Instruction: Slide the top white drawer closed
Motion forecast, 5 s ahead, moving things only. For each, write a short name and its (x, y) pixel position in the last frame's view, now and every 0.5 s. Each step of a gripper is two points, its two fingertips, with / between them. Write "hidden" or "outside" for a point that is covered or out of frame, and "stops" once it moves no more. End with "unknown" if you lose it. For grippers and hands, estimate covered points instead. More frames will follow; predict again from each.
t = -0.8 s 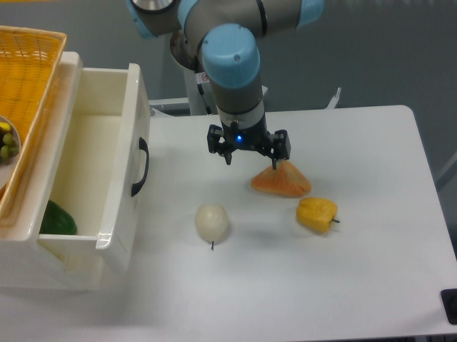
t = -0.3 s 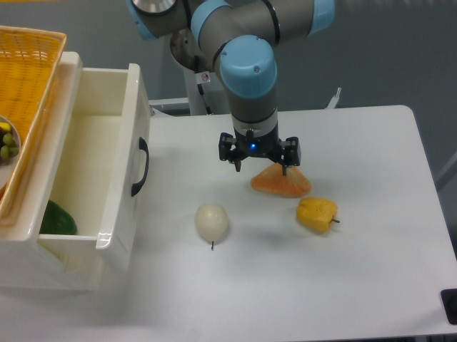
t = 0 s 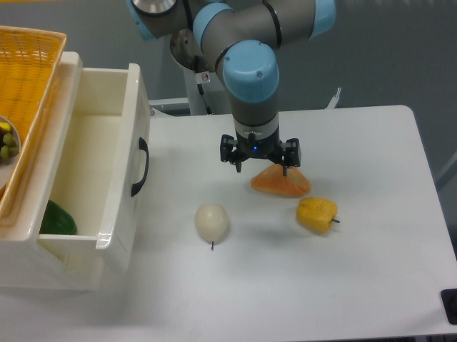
white drawer with black handle: (96, 168) (96, 168) (96, 168) (96, 168) (96, 168) (96, 168) (96, 168) (92, 168) (84, 168) (76, 168) (68, 168)
green bell pepper: (55, 222) (55, 222) (55, 222) (55, 222) (55, 222) (55, 222) (55, 222) (52, 222) (45, 223) (37, 223) (30, 224)
gripper: (284, 172)/(242, 169) (279, 170)/(238, 166) (269, 169)/(229, 170) (252, 179)/(212, 180) (233, 182)/(193, 181) (222, 187)/(182, 184) (212, 188)/(173, 184) (204, 189)/(164, 184) (196, 190)/(156, 185) (189, 191)/(150, 185) (181, 190)/(142, 184)

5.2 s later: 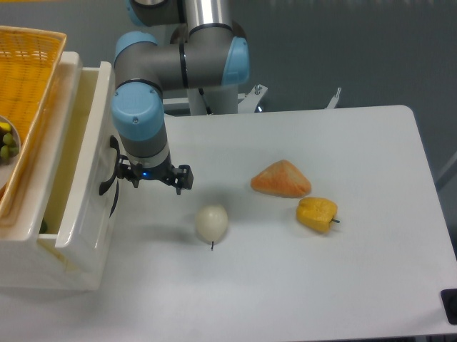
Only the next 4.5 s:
white drawer with black handle: (64, 167) (58, 167) (51, 166) (48, 166) stops
gripper: (177, 190)/(138, 183) (172, 190)/(133, 183) (166, 189)/(126, 182) (162, 189)/(123, 182) (160, 189)/(121, 181) (176, 190)/(135, 184) (245, 190)/(204, 184) (317, 166)/(276, 158) (365, 136)/(326, 123) (390, 100)/(353, 82)

